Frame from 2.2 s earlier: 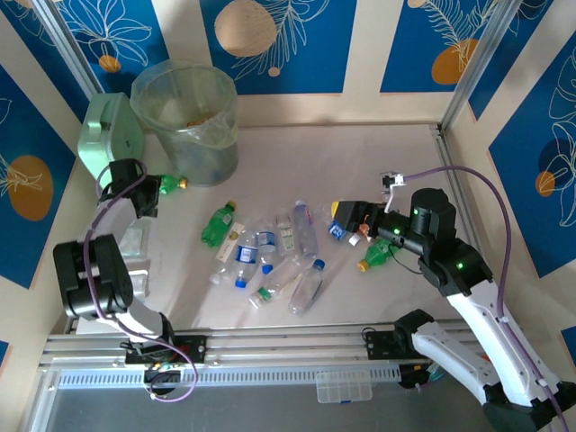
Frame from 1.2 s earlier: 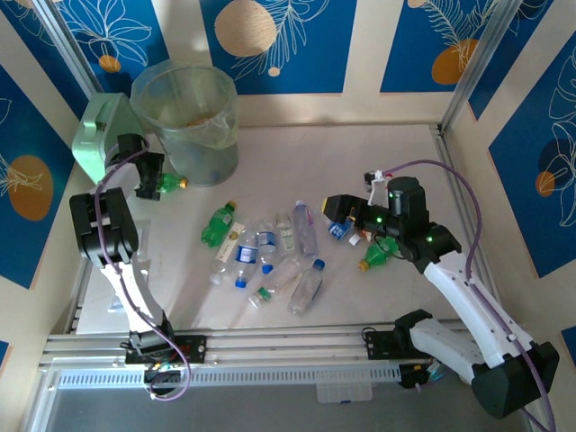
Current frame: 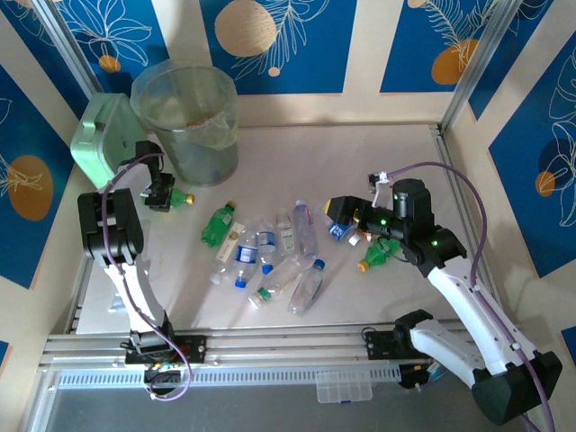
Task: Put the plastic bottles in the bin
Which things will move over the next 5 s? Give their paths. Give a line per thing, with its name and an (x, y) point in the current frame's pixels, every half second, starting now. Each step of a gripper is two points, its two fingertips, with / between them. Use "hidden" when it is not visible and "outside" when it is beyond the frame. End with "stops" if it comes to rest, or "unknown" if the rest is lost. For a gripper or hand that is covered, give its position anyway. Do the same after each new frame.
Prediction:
green bottle with yellow cap: (167, 196) (165, 196) (176, 195) (173, 138) (164, 90) (168, 86) (178, 102) hidden hidden hidden hidden
robot's left gripper: (167, 207)/(170, 192) (163, 207)/(166, 191) (169, 201)/(177, 185) (166, 143)/(182, 135) (152, 84)/(169, 76) (159, 90)/(171, 78) (173, 114)/(180, 98) (180, 117)/(187, 92) (181, 115)/(189, 91) (158, 103)/(176, 80) (176, 168)/(199, 159)

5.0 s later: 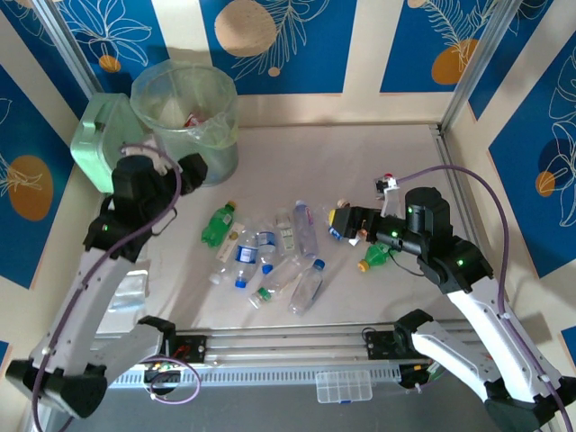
green bottle with yellow cap: (382, 251) (382, 251) (382, 251) (382, 251) (383, 251) (377, 246) (344, 227) (321, 230) (318, 230) (315, 230) (298, 204)
robot's left gripper: (176, 167)/(198, 158) (197, 223)/(220, 209) (217, 241)/(238, 228) (231, 242)/(250, 232) (234, 232)/(253, 222) (235, 230)/(255, 221) (255, 220)/(276, 219) (287, 204)/(297, 208) (315, 217)/(318, 223) (317, 217)/(319, 222) (300, 188)/(303, 191)
robot's right gripper: (332, 214)/(355, 215) (351, 221)/(380, 231) (382, 238)/(401, 262) (380, 237)/(396, 261) (383, 241)/(395, 260) (386, 239)/(395, 253) (336, 218)/(348, 221) (315, 230)/(324, 223) (310, 232)/(316, 225) (308, 232)/(315, 226) (315, 236)/(328, 222)

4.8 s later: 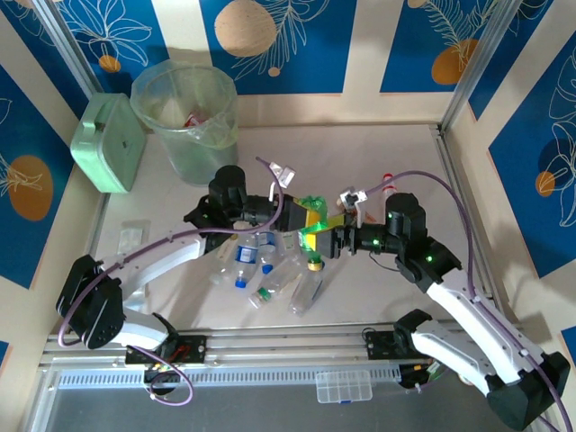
green bottle with yellow cap: (313, 230) (264, 152) (213, 91) (195, 92) (193, 102) (198, 114) (203, 121) stops
robot's left gripper: (316, 213)/(318, 217) (263, 138)/(269, 137) (183, 73)/(189, 55) (166, 89)/(170, 70) (180, 111)/(185, 94) (185, 121)/(191, 92) (183, 113)/(189, 82) (172, 100)/(184, 65) (208, 183)/(235, 162) (238, 236)/(269, 237) (236, 248)/(264, 252)
robot's right gripper: (308, 235)/(320, 224) (319, 233)/(332, 218) (324, 226)/(341, 215) (320, 223)/(338, 215) (318, 217)/(337, 210) (319, 213)/(339, 208) (320, 210)/(341, 204) (325, 211)/(346, 203) (326, 218)/(347, 214) (328, 224)/(350, 225) (325, 223)/(348, 225)

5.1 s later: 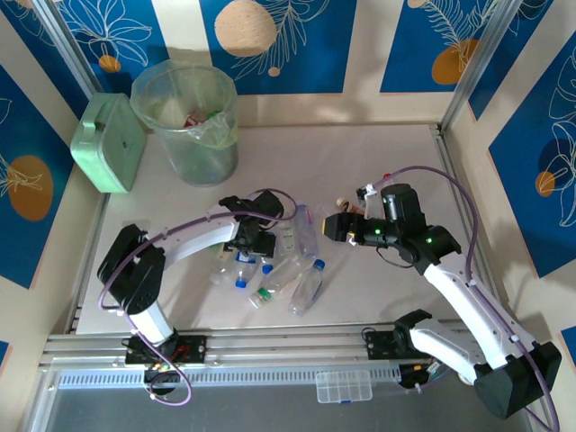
clear bottle with blue cap and label: (246, 257) (248, 255) (249, 249) (275, 218) (245, 159) (216, 107) (189, 76) (175, 89) (170, 103) (173, 115) (176, 121)
robot's left gripper: (237, 247)/(264, 251) (242, 245)/(261, 247) (245, 239)/(263, 242) (272, 203)/(286, 209) (240, 148)/(250, 149) (202, 102)/(210, 91) (169, 64)/(181, 49) (159, 78)/(175, 66) (159, 106)/(173, 95) (158, 113)/(178, 96) (159, 113)/(181, 93)
robot's right gripper: (325, 226)/(347, 228) (324, 226)/(346, 228) (324, 226)/(346, 228) (322, 226)/(342, 226) (322, 227)/(339, 221) (324, 227)/(343, 218) (327, 224)/(347, 215) (328, 217)/(351, 209) stops

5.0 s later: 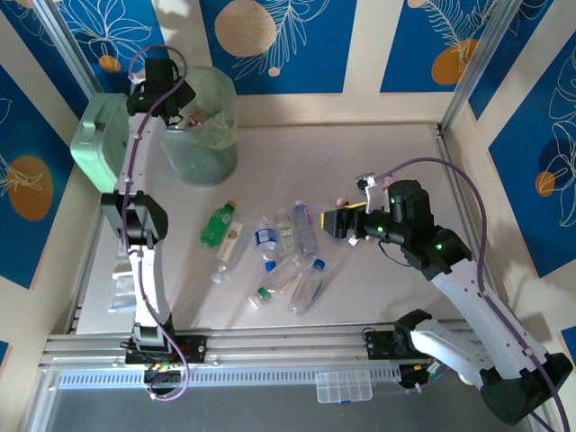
clear bottle with red cap: (392, 203) (392, 203) (392, 203) (392, 203) (392, 203) (392, 203) (392, 197) (392, 191) (369, 195) (340, 200) (317, 205)
robot's left gripper: (159, 112)/(182, 93) (170, 93)/(195, 74) (242, 132)/(270, 126) (248, 207)/(275, 205) (238, 216)/(265, 216) (240, 223)/(265, 223) (243, 223)/(265, 220) (240, 221)/(262, 217) (235, 205)/(256, 203) (267, 184)/(279, 188) (311, 198)/(319, 205)
robot's right gripper: (323, 215)/(347, 209) (329, 214)/(351, 206) (337, 219)/(358, 211) (344, 218)/(368, 218) (365, 212)/(391, 221) (383, 201)/(409, 209) (380, 210)/(399, 215) (384, 203)/(398, 206) (359, 169)/(373, 172) (318, 214)/(327, 209) (313, 225)/(320, 219)

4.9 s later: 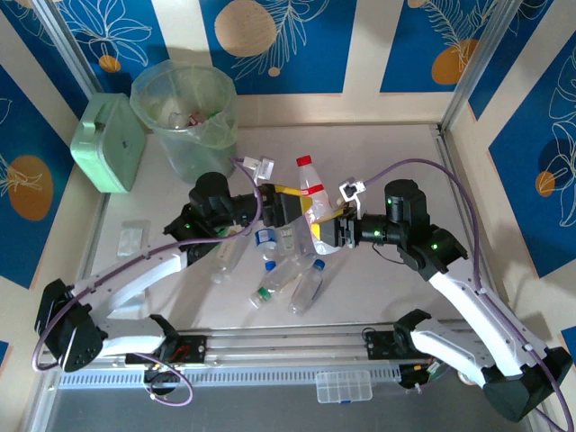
clear bottle with red cap: (317, 205) (318, 203) (273, 162) (228, 122) (199, 99) (196, 102) (192, 104) (193, 107) (197, 118) (201, 129) (202, 131)
robot's left gripper: (302, 195)/(311, 201) (321, 200)/(325, 203) (322, 195)/(325, 199) (246, 128)/(254, 124) (188, 92)/(191, 81) (182, 80)/(183, 69) (191, 107)/(191, 96) (194, 115)/(195, 100) (194, 120)/(195, 89) (192, 117)/(192, 85) (181, 112)/(187, 78)
robot's right gripper: (313, 226)/(320, 220) (312, 224)/(319, 217) (311, 226)/(326, 214) (320, 221)/(337, 208) (321, 223)/(338, 211) (320, 225)/(338, 214) (317, 226)/(335, 219) (317, 226)/(336, 220) (317, 225)/(337, 218) (318, 225)/(338, 218) (323, 225)/(343, 217)

